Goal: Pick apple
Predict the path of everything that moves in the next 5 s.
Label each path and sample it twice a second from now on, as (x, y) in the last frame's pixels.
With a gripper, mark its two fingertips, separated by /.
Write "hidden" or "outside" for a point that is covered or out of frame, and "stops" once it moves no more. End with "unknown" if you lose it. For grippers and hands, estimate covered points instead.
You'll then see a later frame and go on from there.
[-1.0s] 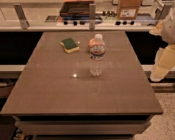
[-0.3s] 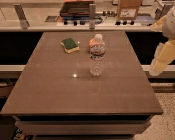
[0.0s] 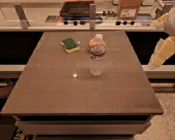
robot gripper: (151, 67)/(151, 25) (143, 63)/(146, 24) (134, 59)/(142, 24) (129, 56)/(138, 24) (127, 54)/(136, 23) (122, 50)/(131, 22) (117, 49)/(125, 22) (111, 49)/(119, 23) (106, 49)/(113, 24) (102, 50)/(107, 27) (99, 51)/(104, 30)

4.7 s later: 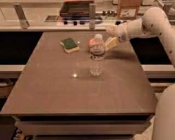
red apple: (95, 45) (95, 45) (95, 45) (95, 45) (95, 45) (94, 45) (94, 44) (93, 44) (93, 43) (96, 38) (97, 31)
robot gripper: (100, 51)/(106, 28) (98, 51)/(103, 30) (95, 52)/(100, 33) (93, 52)/(97, 34) (90, 52)/(93, 37) (89, 51)/(91, 39) (89, 50)/(91, 39) (88, 50)/(91, 38) (88, 49)/(91, 38) (90, 43)/(93, 33) (92, 37)/(95, 27)

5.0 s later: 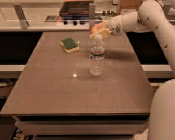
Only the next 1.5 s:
red apple: (97, 31) (98, 23) (98, 15) (98, 10)
robot gripper: (92, 37)/(95, 27) (91, 28)/(95, 18) (91, 20)/(95, 10) (91, 14)/(95, 5)

